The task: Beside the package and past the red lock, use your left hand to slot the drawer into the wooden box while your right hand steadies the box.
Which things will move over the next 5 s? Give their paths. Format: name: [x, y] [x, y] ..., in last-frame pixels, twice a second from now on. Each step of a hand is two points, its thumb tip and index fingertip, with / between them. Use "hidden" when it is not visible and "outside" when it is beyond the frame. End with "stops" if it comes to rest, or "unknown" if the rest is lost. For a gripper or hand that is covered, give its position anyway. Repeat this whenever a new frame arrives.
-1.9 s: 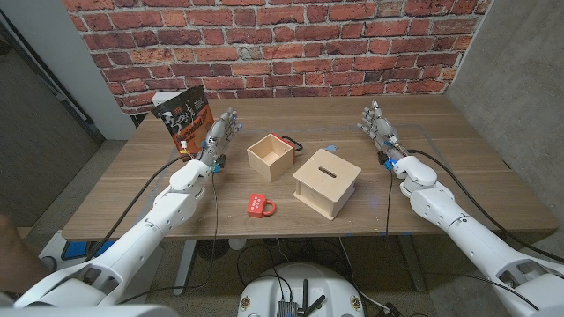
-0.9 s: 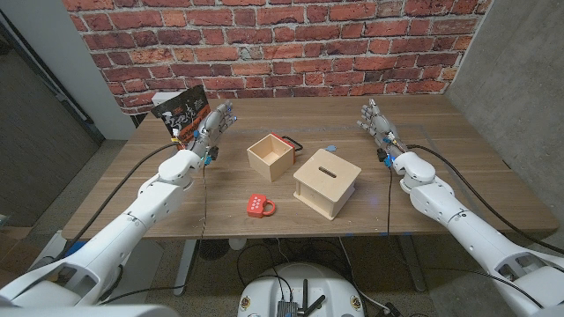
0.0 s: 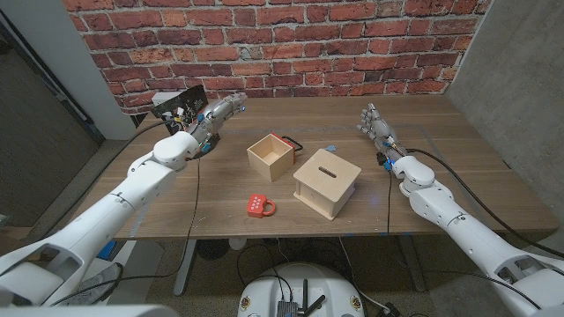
left hand: [244, 107]/[245, 95] [253, 104]/[253, 92] [260, 105]/[262, 92] [264, 117]/[272, 100] [267, 127]/[280, 108] [269, 135]/[287, 118] [270, 142]/[291, 127] [271, 148]/[293, 134] [273, 152]/[294, 139] [277, 154]/[294, 142] [280, 153]/[293, 144]

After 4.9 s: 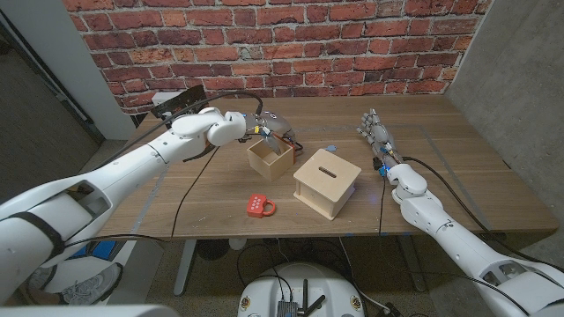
wooden drawer with red front: [271, 157] [271, 157] [271, 157] [271, 156] [271, 155] [270, 151] [269, 144] [271, 141] [275, 137] [279, 134] [284, 131]
left hand: [279, 153]/[293, 144] [281, 150]/[292, 144] [281, 149]/[291, 144] [280, 148]/[290, 143] [279, 147]/[289, 142] [278, 143]/[287, 138] [277, 135]/[286, 131] [280, 131]/[289, 128] [284, 126]/[293, 123] [288, 124]/[296, 121] [291, 121]/[301, 118]

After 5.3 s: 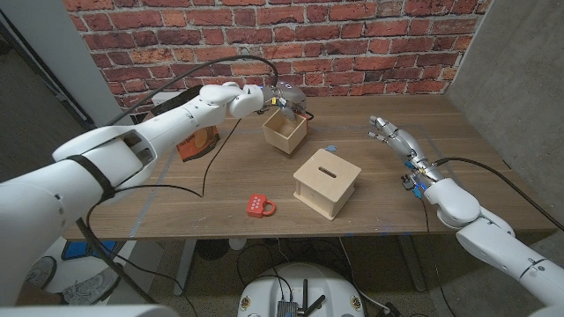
wooden drawer with red front: [286, 129] [293, 128] [298, 126] [302, 123] [307, 122] [312, 122] [316, 123] [320, 125] [323, 126] [328, 127] [333, 130]
left hand: [293, 120]/[303, 116] [300, 118]/[309, 115] [305, 115]/[315, 113] [309, 113]/[318, 110] [314, 111]/[323, 108] [319, 111]/[326, 107] [322, 112]/[330, 107] [326, 113]/[332, 107] [330, 114]/[336, 108] [334, 114]/[339, 108] [339, 117]/[345, 111]
right hand: [369, 134]/[370, 119] [370, 135]/[370, 122] [365, 139]/[365, 127] [357, 153]/[359, 136] [347, 166]/[351, 145] [340, 178]/[343, 153] [335, 187]/[338, 160] [330, 194]/[333, 166] [327, 196]/[331, 169] stops

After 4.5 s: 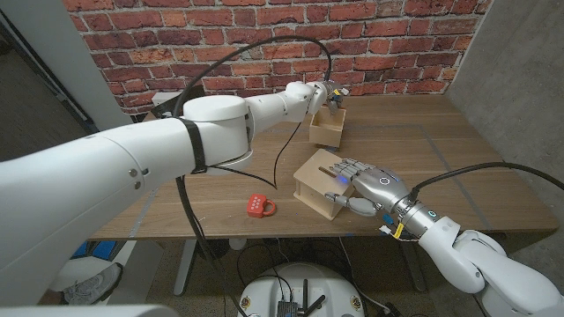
wooden drawer with red front: [328, 127] [333, 130] [339, 132] [344, 135] [349, 138] [351, 139] [353, 140] [353, 141] [354, 143] stops
left hand: [334, 114]/[339, 108] [339, 117]/[345, 111] [345, 120]/[351, 113] [350, 123]/[356, 116] [356, 126]/[362, 119] [359, 129]/[366, 122] [361, 131]/[369, 124] [361, 133]/[370, 125] [362, 133]/[371, 126] stops
right hand: [325, 195]/[330, 167] [324, 194]/[329, 166] [323, 193]/[328, 165] [321, 193]/[327, 165] [320, 193]/[326, 165] [318, 194]/[323, 165] [316, 196]/[320, 167] [316, 199]/[319, 168] [319, 203]/[323, 173] [321, 207]/[324, 178] [322, 211]/[326, 182]

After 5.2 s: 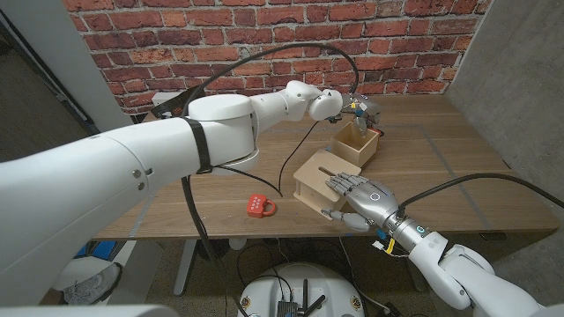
wooden drawer with red front: [356, 145] [355, 146] [355, 148] [354, 149] [353, 148] [352, 148] [351, 149] [350, 150] [348, 151] [346, 151] [344, 151]
left hand: [364, 137]/[373, 129] [364, 138]/[373, 131] [363, 141]/[372, 134] [362, 143]/[371, 136] [361, 142]/[370, 135] [360, 141]/[370, 135] [359, 142]/[368, 136] [357, 143]/[367, 137] [355, 142]/[365, 137] [352, 142]/[362, 137] [349, 142]/[360, 137]

